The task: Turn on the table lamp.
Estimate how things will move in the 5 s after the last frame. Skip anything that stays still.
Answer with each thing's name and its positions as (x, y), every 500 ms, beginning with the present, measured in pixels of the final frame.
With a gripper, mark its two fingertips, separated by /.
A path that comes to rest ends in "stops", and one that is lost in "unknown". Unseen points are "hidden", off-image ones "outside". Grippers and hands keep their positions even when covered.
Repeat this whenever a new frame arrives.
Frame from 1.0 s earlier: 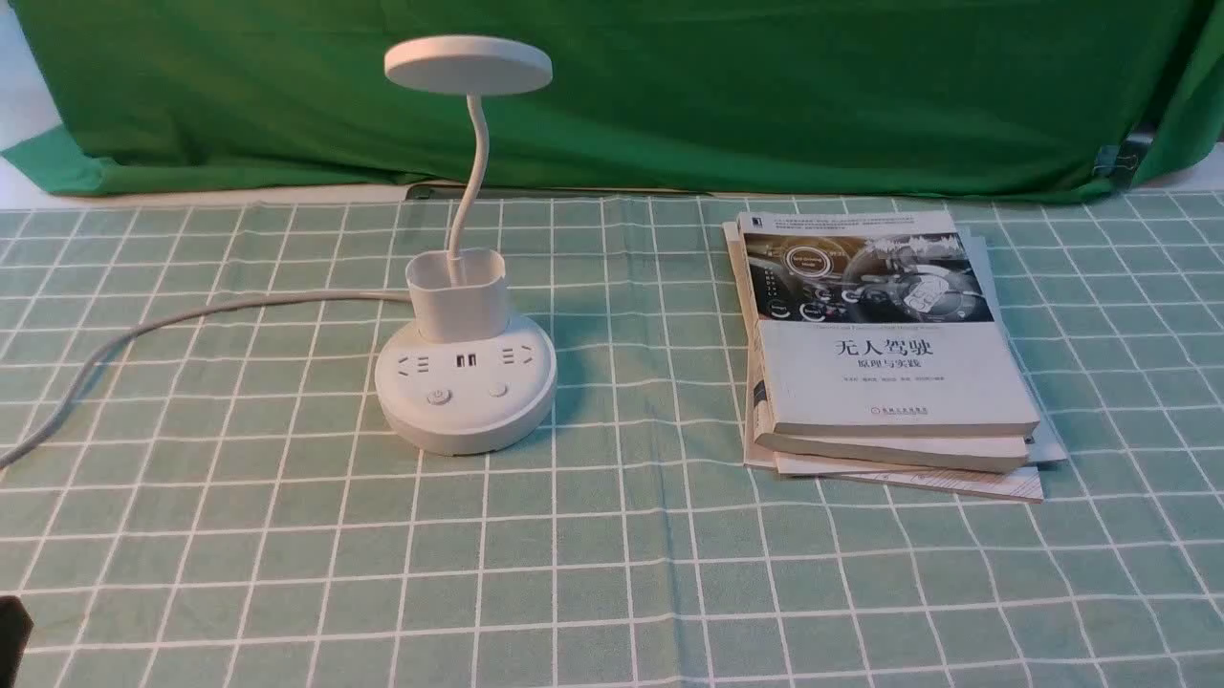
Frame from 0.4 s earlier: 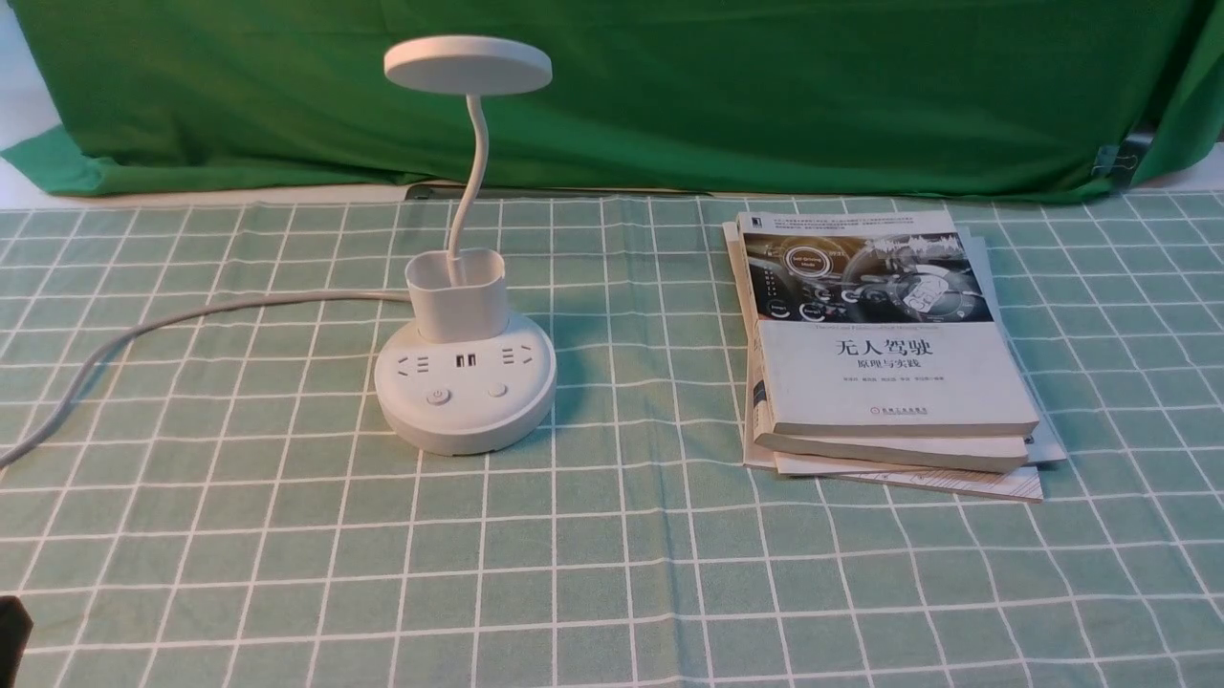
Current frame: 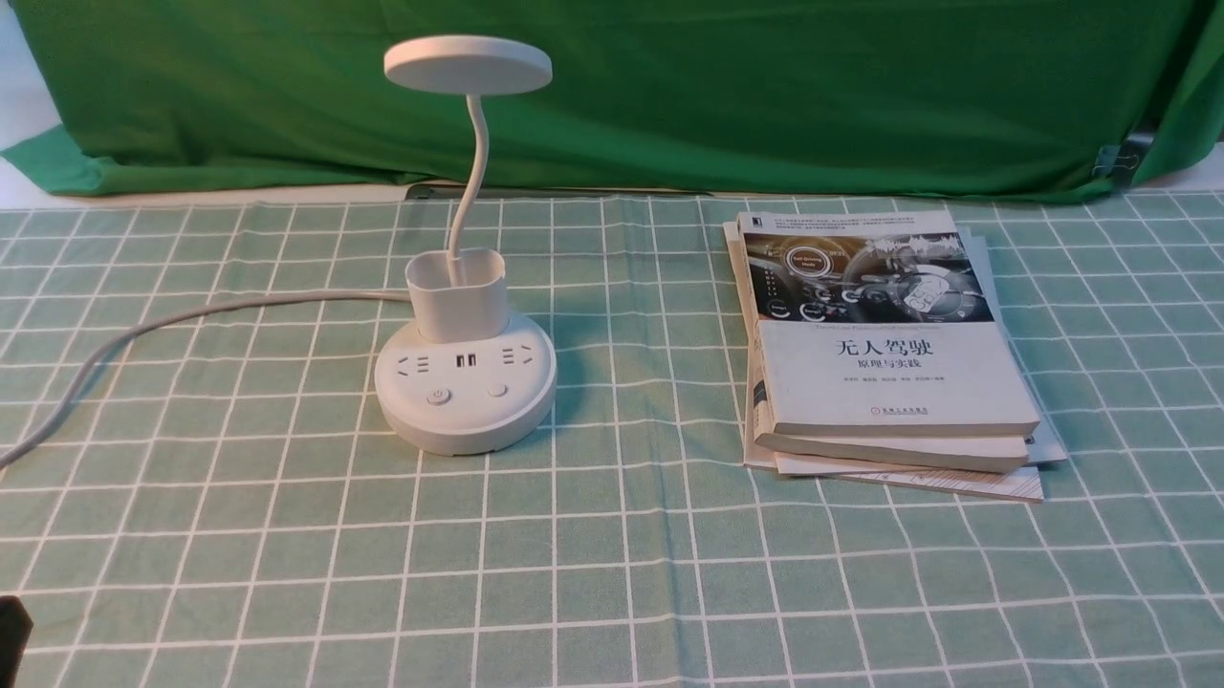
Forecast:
robot's left gripper: outside outside outside outside outside (249, 523)/(252, 522) (510, 522)/(513, 522) (500, 366)/(502, 367) (508, 367)/(510, 367) (506, 393)/(509, 394) (451, 497)/(454, 498)

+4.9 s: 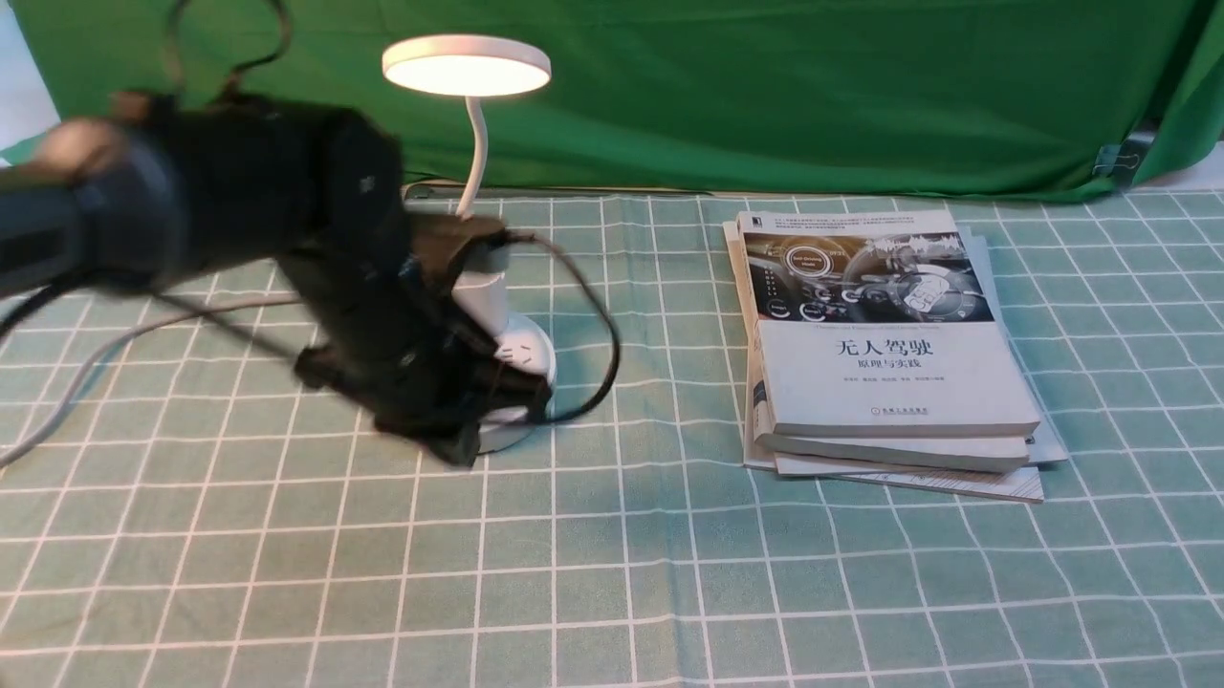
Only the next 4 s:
robot's left gripper: (472, 445)/(475, 446) (375, 332)/(379, 333) (176, 344)/(180, 346) (144, 329)/(149, 331) outside outside/(0, 625) stops

